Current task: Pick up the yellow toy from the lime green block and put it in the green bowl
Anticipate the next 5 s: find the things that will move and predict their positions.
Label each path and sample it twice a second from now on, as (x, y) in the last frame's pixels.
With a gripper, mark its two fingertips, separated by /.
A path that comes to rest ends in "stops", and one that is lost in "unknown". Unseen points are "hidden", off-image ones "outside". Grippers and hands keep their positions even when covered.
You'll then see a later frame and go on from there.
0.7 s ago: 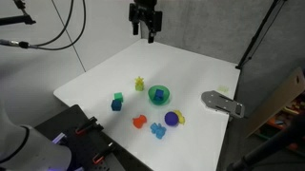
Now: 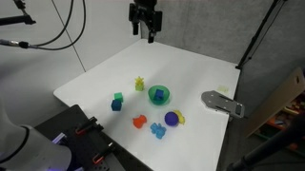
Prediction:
gripper: (150, 43)/(136, 36) (153, 46)/(140, 39) (157, 54)/(145, 47) (159, 67)/(148, 60) (154, 68)/(143, 63) (145, 65)/(136, 61) (142, 71)/(133, 68) (142, 77)/(133, 74) (142, 80)/(133, 77) (142, 81)/(134, 79) (141, 81)/(137, 80)

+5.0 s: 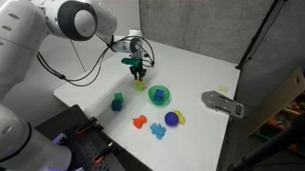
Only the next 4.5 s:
yellow star-shaped toy: (139, 81) (145, 83) (151, 85) (156, 88) (154, 92) stops
gripper: (141, 81)/(137, 80) (148, 77)/(145, 76) (159, 79)/(156, 78) (157, 86)/(154, 85) (160, 86)/(152, 84) (165, 77)/(154, 74) (166, 60)/(155, 55) (164, 41)/(151, 38) (154, 31)/(140, 26) (143, 18)/(127, 12)

